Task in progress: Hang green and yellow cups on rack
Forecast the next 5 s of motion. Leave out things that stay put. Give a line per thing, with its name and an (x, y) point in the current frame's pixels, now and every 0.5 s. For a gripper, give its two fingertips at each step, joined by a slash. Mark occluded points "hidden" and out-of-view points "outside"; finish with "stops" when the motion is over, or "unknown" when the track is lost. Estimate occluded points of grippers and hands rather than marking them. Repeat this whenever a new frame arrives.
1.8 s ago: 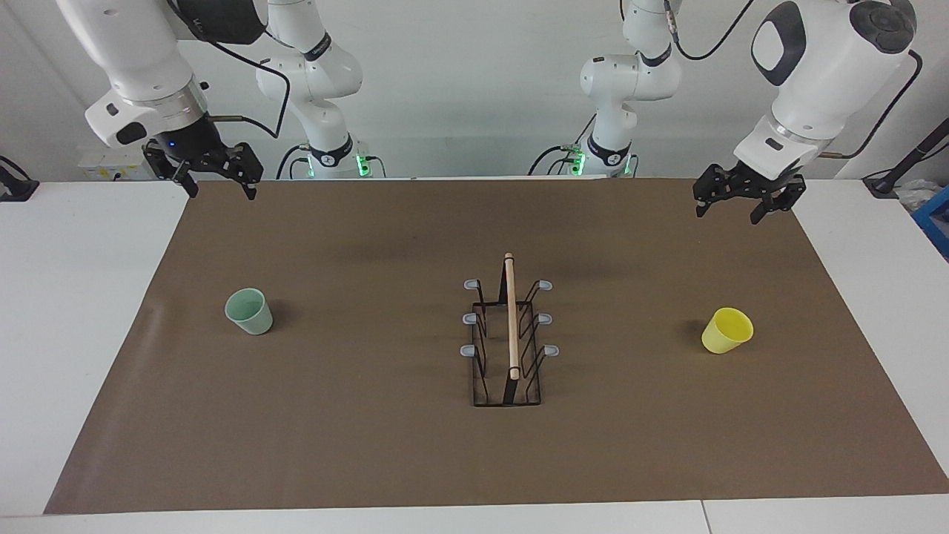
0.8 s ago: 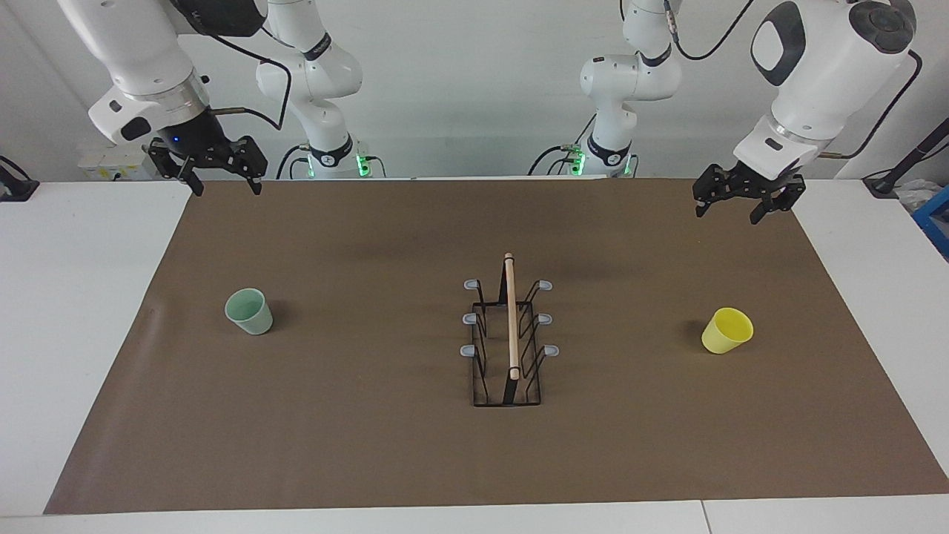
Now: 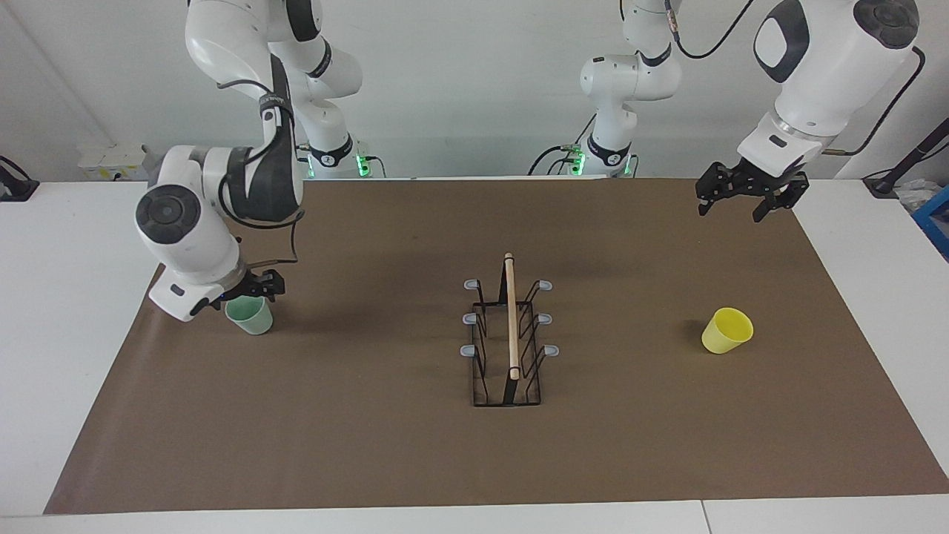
green cup: (249, 311) (249, 311) (249, 311) (249, 311) (247, 311) (243, 314) (238, 314) (248, 309) (275, 308) (305, 302) (339, 284)
robot's left gripper: (705, 212)/(755, 217) (710, 218)/(758, 222) (721, 250)/(763, 248) (731, 278)/(756, 263) (757, 325)/(762, 296) (785, 357)/(771, 323) (768, 357)/(751, 320) (764, 338)/(742, 303) (765, 344)/(737, 309) (745, 348)/(719, 314) (732, 354)/(707, 320)
robot's right gripper: (220, 305)/(270, 298) (256, 345)/(292, 321) (253, 332)/(274, 299) (252, 333)/(265, 298) (248, 339)/(258, 305) (242, 338)/(250, 307) (240, 335)/(247, 309) (243, 331)/(260, 307) (261, 319)/(288, 297) (288, 317)/(321, 295) (335, 302)/(366, 275)

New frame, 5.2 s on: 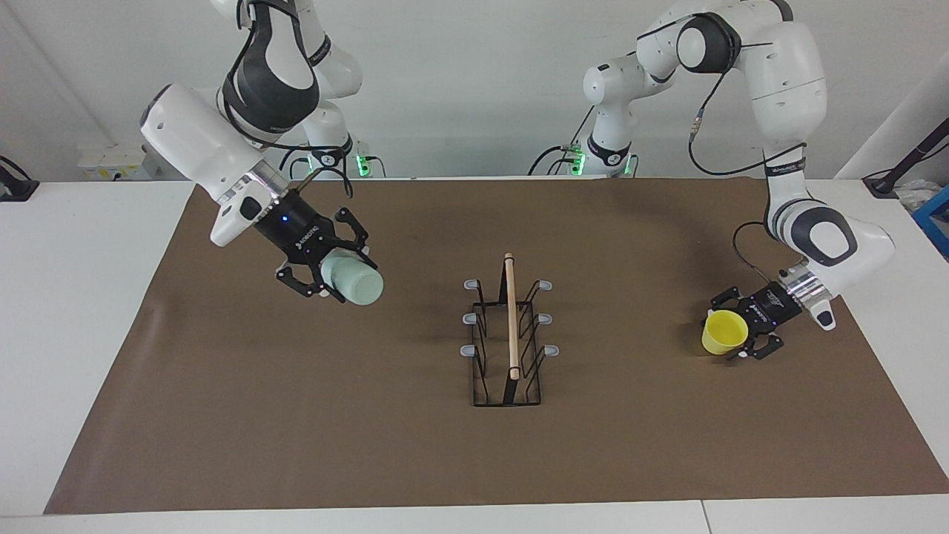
green cup: (351, 277) (372, 265) (419, 253) (441, 259) (461, 267) (471, 272) (474, 279) (474, 289) stops
yellow cup: (724, 332) (732, 335) (737, 322) (686, 296) (633, 270) (591, 269) (580, 286) (580, 291) (561, 286) (554, 282) (547, 286)
robot's left gripper: (728, 359)/(704, 328) (730, 361)/(711, 338) (741, 352)/(721, 328) (701, 322)/(693, 300) (632, 295)/(641, 277) (579, 288)/(599, 274) (563, 307)/(589, 298) (569, 313)/(595, 302) (554, 307)/(579, 295) (548, 304)/(572, 292) (543, 301)/(571, 288)
robot's right gripper: (345, 299)/(373, 269) (367, 284)/(393, 253) (413, 267)/(438, 238) (458, 272)/(480, 243) (459, 281)/(480, 255) (463, 285)/(484, 259) (468, 290)/(489, 264) (463, 303)/(487, 273) (441, 297)/(473, 266) (380, 293)/(417, 269) (311, 309)/(341, 290)

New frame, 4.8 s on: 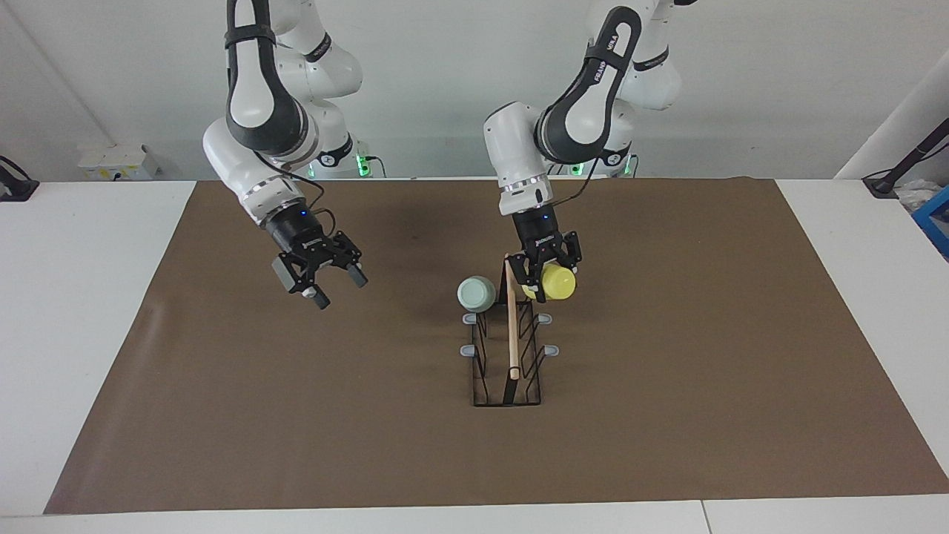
robot's left gripper: (545, 302)/(571, 289) (540, 299)/(573, 283) (549, 292)/(585, 275) (590, 289)/(632, 274) (653, 274)/(701, 262) (705, 247)/(753, 245) (715, 219)/(765, 221) (695, 206)/(745, 210) (704, 200)/(755, 203) (700, 198)/(751, 201) (700, 191)/(752, 195)
robot's right gripper: (329, 305)/(363, 285) (268, 317)/(290, 293) (232, 320)/(262, 288) (258, 315)/(298, 287) (264, 280)/(314, 267) (226, 217)/(281, 218) (200, 202)/(252, 206) (199, 196)/(251, 199) (211, 194)/(263, 196) (198, 193)/(251, 193) (196, 192)/(249, 192)

